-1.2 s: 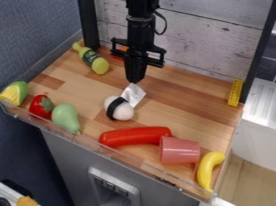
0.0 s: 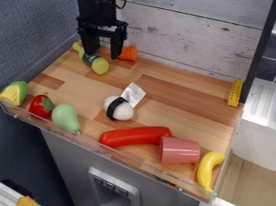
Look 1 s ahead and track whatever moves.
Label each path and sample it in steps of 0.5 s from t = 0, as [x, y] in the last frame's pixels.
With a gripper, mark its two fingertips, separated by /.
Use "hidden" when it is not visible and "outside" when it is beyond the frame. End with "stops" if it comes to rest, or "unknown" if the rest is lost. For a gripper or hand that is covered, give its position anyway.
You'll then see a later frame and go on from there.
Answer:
black robot gripper: [90, 54]/[115, 58] [86, 63]/[109, 67] [83, 70]/[103, 74]

